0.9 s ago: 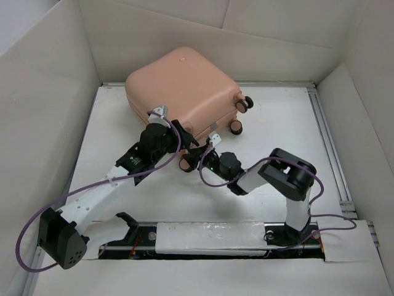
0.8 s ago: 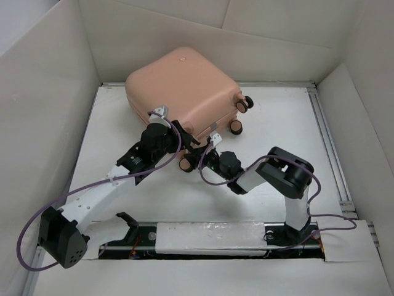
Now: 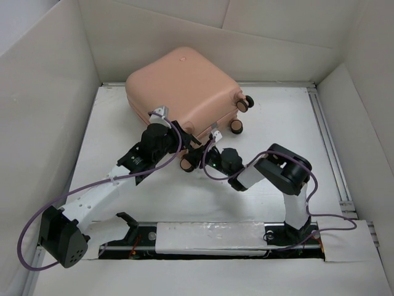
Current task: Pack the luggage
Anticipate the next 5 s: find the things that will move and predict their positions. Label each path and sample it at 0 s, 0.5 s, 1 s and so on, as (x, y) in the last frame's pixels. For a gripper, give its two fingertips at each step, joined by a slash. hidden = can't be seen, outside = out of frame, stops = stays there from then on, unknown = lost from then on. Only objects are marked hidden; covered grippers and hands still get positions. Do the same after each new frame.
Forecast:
robot's left gripper: (183, 138)/(191, 136) (184, 138)/(190, 137) (212, 137)/(213, 136) (211, 135)/(212, 135) (201, 133)/(209, 132) (190, 127)/(204, 124) (188, 128)/(202, 125) (197, 134)/(208, 132) (191, 131)/(202, 129) (188, 127)/(205, 124) (172, 151)/(182, 149)
robot's right gripper: (183, 155)/(187, 152) (184, 153)/(184, 153) (193, 156)/(193, 156) (207, 145)/(215, 141) (201, 144)/(208, 140) (197, 144)/(205, 140) (200, 142)/(201, 142) (192, 145)/(193, 145) (177, 142)/(177, 142) (163, 166)/(172, 161) (190, 151)/(200, 146)

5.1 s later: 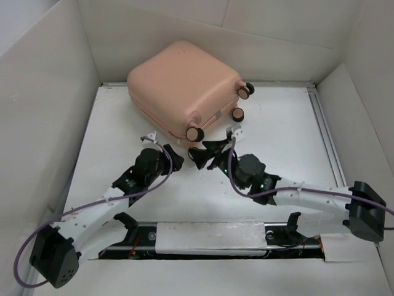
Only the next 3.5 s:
pink hard-shell suitcase: (185, 92) (185, 92) (185, 92) (185, 92) (185, 92) (184, 92) (179, 92) (175, 92)
robot's left gripper: (172, 159)/(182, 157) (177, 153)/(187, 151) (175, 146)/(186, 143) (178, 142)/(184, 141) (181, 141)/(183, 140) (175, 140)/(176, 139) (164, 139)/(165, 137) (151, 137)/(153, 135)
robot's right gripper: (190, 147)/(202, 141) (192, 137)/(211, 128) (191, 131)/(204, 122) (189, 131)/(197, 126) (190, 131)/(197, 125) (192, 132)/(200, 127) (190, 138)/(199, 130) (188, 135)/(203, 123)

